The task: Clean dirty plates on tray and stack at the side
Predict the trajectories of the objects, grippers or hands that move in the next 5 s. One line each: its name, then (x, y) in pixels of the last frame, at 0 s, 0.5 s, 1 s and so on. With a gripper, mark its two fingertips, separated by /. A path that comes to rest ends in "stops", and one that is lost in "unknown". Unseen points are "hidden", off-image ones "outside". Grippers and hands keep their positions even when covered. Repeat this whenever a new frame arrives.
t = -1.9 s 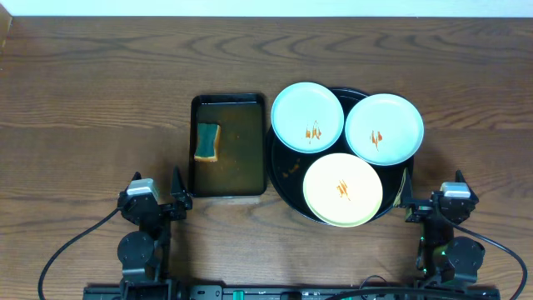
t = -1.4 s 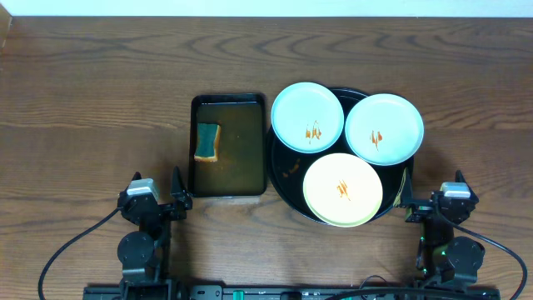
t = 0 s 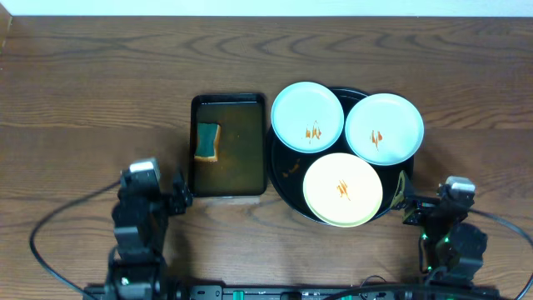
green and orange sponge: (207, 142) (207, 142) (207, 142) (207, 142) (208, 142) (212, 143) (214, 144) (217, 133) (218, 133) (218, 131) (221, 102)
robot's left gripper: (143, 176)/(178, 170) (155, 164)/(189, 159) (156, 146)/(190, 141) (190, 126)/(220, 126) (196, 141)/(224, 141) (210, 144)/(211, 144) (214, 149)/(216, 149) (213, 135)/(215, 135) (214, 136)/(216, 136) (215, 132)/(217, 132) (217, 108)/(219, 108)
robot's right gripper: (402, 172)/(445, 179) (399, 165)/(441, 174) (386, 162)/(423, 170) (377, 162)/(413, 168) (377, 162)/(413, 168) (378, 162)/(413, 168) (383, 174)/(416, 181) (379, 178)/(398, 183) (370, 184)/(377, 186) (374, 186)/(374, 186) (376, 186)/(376, 186)

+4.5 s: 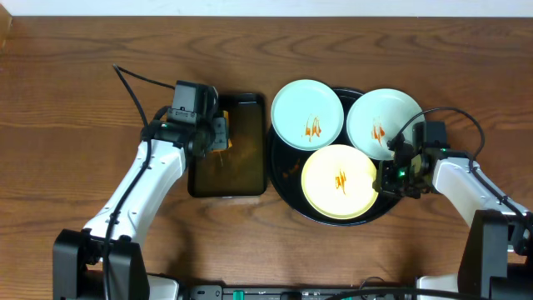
green and orange sponge: (218, 131) (221, 102) (220, 87) (225, 128) (276, 144) (335, 167) (344, 179) (319, 167) (287, 152) (247, 144) (236, 144)
yellow plate: (340, 182) (342, 182) (342, 181) (336, 183) (334, 183) (334, 183) (333, 183) (333, 183) (332, 182) (329, 182) (339, 172)
robot's left gripper: (215, 132)/(217, 132) (217, 108)/(219, 108) (213, 87)/(215, 87) (219, 135)/(220, 135) (259, 144)/(260, 144) (340, 169)/(341, 170) (344, 185)/(346, 185) (310, 170)/(311, 170) (273, 149)/(275, 149) (233, 141)/(235, 141) (230, 146)/(232, 146)
robot's right gripper: (374, 186)/(374, 186) (376, 186)/(376, 186) (377, 184)/(377, 184) (368, 184)/(368, 184) (368, 184)/(368, 184) stops

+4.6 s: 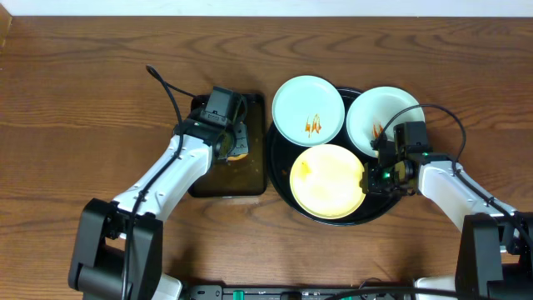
yellow plate: (328, 182) (343, 169) (344, 158) (341, 149) (353, 139) (363, 132) (380, 132) (430, 130) (445, 139) (460, 149) (466, 152)
robot's right gripper: (361, 184)/(361, 184) (373, 173)/(373, 173) (387, 153)/(387, 153) (373, 136)/(373, 136) (384, 131)/(384, 131) (392, 127)/(392, 127) (401, 131)/(401, 131) (493, 146)/(493, 146) (522, 169)/(522, 169) (470, 138)/(483, 147) (415, 138)/(427, 143)

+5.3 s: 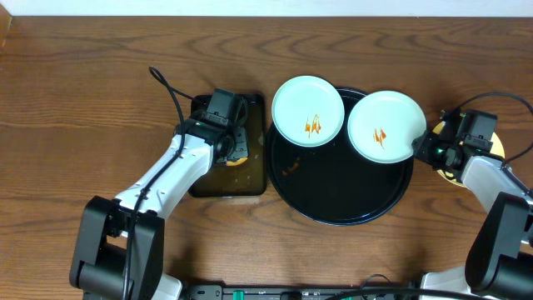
green and orange sponge: (236, 147) (238, 147) (258, 147) (313, 158) (340, 175) (343, 181) (318, 175) (312, 154) (311, 158) (310, 163) (310, 168)
light blue plate: (386, 127) (375, 143) (358, 160) (345, 168) (338, 173) (334, 175) (327, 170) (321, 168) stops
light blue plate: (308, 111) (308, 111) (308, 111) (307, 109) (306, 107) (307, 106) (316, 100) (331, 97) stops
robot's left gripper: (230, 148)/(232, 147) (230, 148)/(232, 147) (249, 145)/(250, 145) (313, 161)/(315, 161) (339, 174)/(341, 174) (344, 183)/(345, 183) (310, 175)/(311, 175) (309, 149)/(310, 149) (305, 163)/(306, 163) (307, 163)/(308, 163) (305, 169)/(307, 169)
robot's right gripper: (414, 143)/(419, 146) (414, 148)/(414, 148) (394, 165)/(394, 165) (379, 169)/(379, 169) (370, 174)/(370, 174) (370, 175)/(370, 175) (370, 177)/(370, 177) (365, 175)/(371, 176) (353, 171)/(363, 173) (353, 174)/(359, 175) (354, 175)/(354, 175)

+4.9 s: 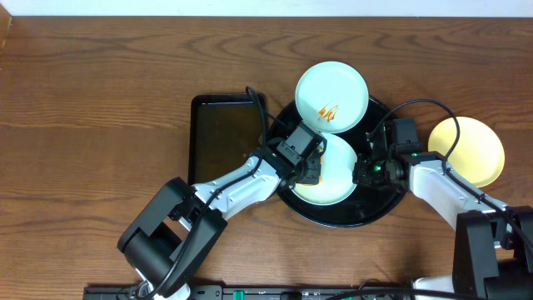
green and orange sponge: (312, 168) (298, 164) (289, 154) (266, 148) (240, 143) (231, 143) (223, 149) (227, 144) (230, 141) (226, 138) (225, 139)
light blue plate: (321, 169) (321, 168) (321, 168) (337, 158) (357, 146) (381, 136) (383, 137) (386, 137) (397, 134) (446, 139) (466, 148)
robot's left gripper: (308, 168)/(309, 168) (289, 164)/(290, 164) (278, 144)/(279, 144) (235, 138)/(237, 138) (236, 143)/(237, 143) (226, 144)/(228, 143) (220, 149)/(221, 149) (227, 141)/(229, 141) (229, 143)/(231, 142) (222, 138)/(224, 138) (220, 140)/(222, 140)
robot's right gripper: (354, 174)/(354, 174) (355, 175)/(355, 175) (355, 175)/(355, 175) (364, 169)/(364, 169) (396, 143)/(396, 143) (424, 127)/(424, 127) (416, 126)/(416, 126) (417, 126)/(417, 126) (431, 128)/(431, 128) (491, 151)/(491, 151) (505, 159)/(511, 167)

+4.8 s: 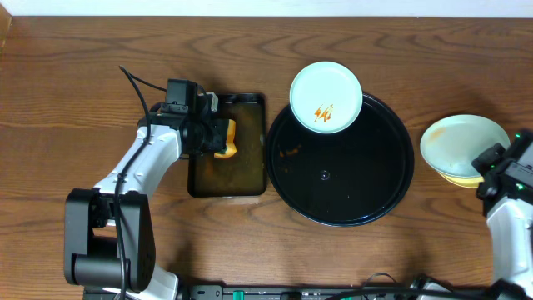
light blue plate: (326, 97) (326, 97) (326, 97) (326, 97) (321, 103) (314, 118) (312, 119) (310, 120) (316, 130) (323, 139) (329, 149)
robot's right gripper: (505, 163)/(505, 163) (475, 122)/(487, 131) (376, 98)/(397, 98) (352, 101)/(372, 101) (352, 108)/(357, 108) (361, 127)/(361, 127) (349, 114)/(362, 115) (332, 102)/(347, 102) (338, 107)/(342, 107) (342, 130)/(342, 130) (364, 154)/(364, 154)

